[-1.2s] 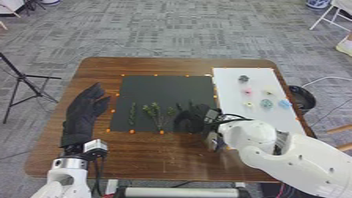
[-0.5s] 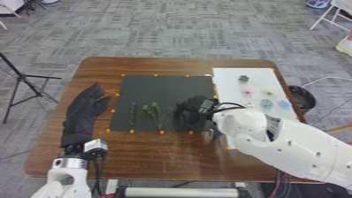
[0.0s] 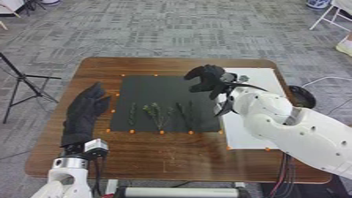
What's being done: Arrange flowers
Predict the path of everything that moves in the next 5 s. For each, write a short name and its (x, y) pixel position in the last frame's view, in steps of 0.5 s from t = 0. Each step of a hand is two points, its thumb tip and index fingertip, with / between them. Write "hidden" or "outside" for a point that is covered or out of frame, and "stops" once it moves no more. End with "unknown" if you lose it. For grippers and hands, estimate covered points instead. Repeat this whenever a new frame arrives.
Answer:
small pale yellow flower: hidden (249, 105) (249, 105) (249, 105) (249, 105) hidden hidden hidden (149, 93) (129, 103) (118, 107)
left black-gloved robot hand: (110, 97)/(105, 91) (110, 97)/(104, 91) (109, 96)/(103, 90) (109, 95)/(103, 89) (109, 94)/(103, 89) (109, 95)/(103, 89) (109, 95)/(103, 89) (114, 74)/(108, 67) (119, 53)/(113, 45) (129, 39)/(123, 30) (140, 31)/(134, 22)
right black-gloved robot hand: (190, 90)/(184, 78) (237, 83)/(240, 68) (252, 99)/(258, 85) (246, 114)/(251, 101) (246, 101)/(252, 90) (240, 108)/(247, 96) (245, 105)/(246, 98) (203, 101)/(202, 94) (161, 98)/(158, 89) (132, 105)/(130, 97) (120, 109)/(118, 102)

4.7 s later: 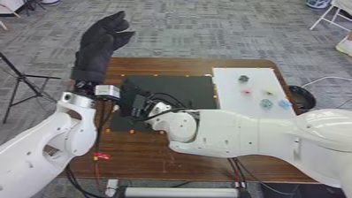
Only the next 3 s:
small pale yellow flower: (117, 108) hidden hidden hidden (110, 107) (114, 108) hidden
left black-gloved robot hand: (135, 32)/(129, 24) (143, 29)/(137, 21) (148, 27)/(142, 18) (147, 26)/(141, 17) (143, 27)/(136, 19) stops
right black-gloved robot hand: (120, 111)/(118, 103) (118, 109)/(115, 102) (113, 109)/(110, 102) (112, 108)/(109, 101) (113, 109)/(110, 102) (118, 111)/(114, 103) (116, 112)/(113, 103)

